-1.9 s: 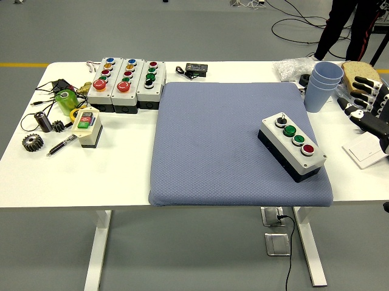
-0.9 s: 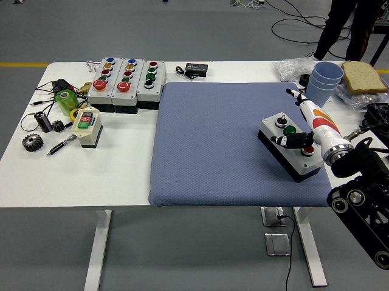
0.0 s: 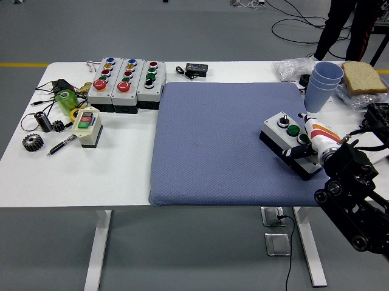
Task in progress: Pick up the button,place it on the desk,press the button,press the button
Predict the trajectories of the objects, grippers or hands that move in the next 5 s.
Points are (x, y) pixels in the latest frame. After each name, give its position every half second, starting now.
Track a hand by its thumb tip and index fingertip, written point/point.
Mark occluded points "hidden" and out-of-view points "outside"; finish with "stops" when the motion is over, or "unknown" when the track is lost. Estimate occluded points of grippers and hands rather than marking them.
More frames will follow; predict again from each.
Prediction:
grey control box with selector switch and three buttons: (295, 145) (296, 144) (303, 140) (267, 125) (235, 149) (233, 153) (237, 157) (242, 159) stops
five-fingered robot hand: (284, 153)/(299, 115) (288, 161)/(303, 124) (299, 156)/(311, 118) (268, 146)/(270, 101) (239, 169)/(230, 126) (240, 172)/(225, 131) (243, 176)/(229, 135) (246, 178)/(232, 138) (246, 178)/(231, 138) (237, 174)/(222, 129) (218, 138)/(219, 79)

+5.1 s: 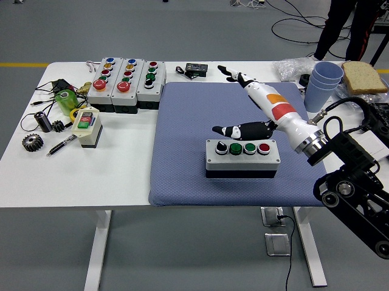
five-fingered robot hand: (213, 129)/(219, 67) (297, 72)/(301, 49) (354, 95)/(348, 70) (363, 98)/(351, 81) (366, 101)/(353, 86) (361, 101)/(351, 85) (308, 95)/(311, 81) (264, 137)/(263, 118) (271, 153)/(269, 135) (268, 158)/(267, 141) (267, 163)/(266, 146)

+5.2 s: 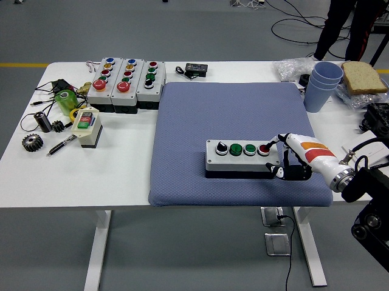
five-fingered robot hand: (267, 165)/(266, 147) (267, 165)/(267, 148) (253, 159)/(252, 144) (250, 164)/(251, 147) (251, 159)/(251, 142) (284, 105)/(285, 90) (358, 89)/(364, 78) (380, 97)/(382, 86) (387, 107)/(382, 94) (388, 110)/(380, 98) (387, 116)/(378, 104)
gloved human hand on the left: outside outside outside outside outside outside outside outside (275, 5)/(267, 8) (245, 49)/(215, 68) (238, 126)/(224, 148)
gloved human hand on the right: outside outside outside outside outside outside outside outside (347, 45)/(350, 54) (334, 39)/(336, 47) (304, 27)/(306, 32)

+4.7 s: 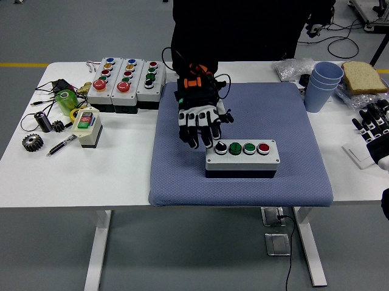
grey control box with selector switch and three buttons: (242, 159) (250, 156) (280, 130) (284, 131) (283, 132) (280, 135) (288, 132) (289, 131) (290, 131) (288, 128) (286, 127)
five-fingered robot hand: (388, 112)/(380, 101) (385, 119)/(377, 105) (385, 124)/(372, 113) (383, 126)/(371, 115) (383, 126)/(371, 116) (384, 122)/(373, 112) (381, 124)/(370, 112) (383, 122)/(371, 108) (385, 120)/(373, 104) (388, 114)/(379, 97) (388, 112)/(383, 96)
gloved human hand on the left: (231, 120)/(217, 138) (243, 130)/(229, 155) (303, 112)/(272, 115) (314, 110)/(277, 116) (313, 113)/(275, 118) (310, 120)/(272, 119) (306, 113)/(278, 119) (289, 112)/(273, 126) (280, 111)/(270, 130) (276, 99)/(262, 117) (264, 58)/(235, 71)
gloved human hand on the right: (307, 28)/(309, 35) (302, 26)/(304, 31) (321, 49)/(317, 58) (322, 44)/(318, 53) (320, 44)/(314, 53) outside (317, 44)/(312, 55) (318, 43)/(311, 55) (317, 42)/(310, 54) (317, 41)/(312, 52) (322, 44)/(320, 53)

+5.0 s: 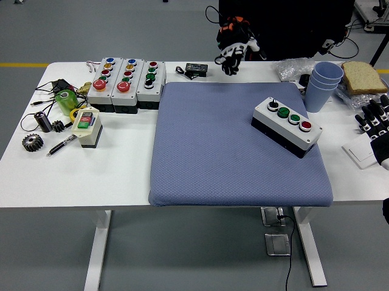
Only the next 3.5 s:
five-fingered robot hand: (388, 112)/(383, 96) (388, 113)/(385, 99) (388, 113)/(386, 98) (384, 119)/(379, 93) stops
gloved human hand on the left: (264, 58)/(235, 71) (198, 12)/(188, 22) (209, 12)/(202, 19) (211, 10)/(205, 16) (246, 4)/(239, 13) outside outside outside
gloved human hand on the right: (322, 44)/(320, 53) (329, 50)/(333, 59) (301, 24)/(307, 32) (294, 22)/(298, 34) (336, 14)/(337, 21) (332, 27)/(335, 38) (305, 9)/(309, 22) (307, 5)/(311, 14)

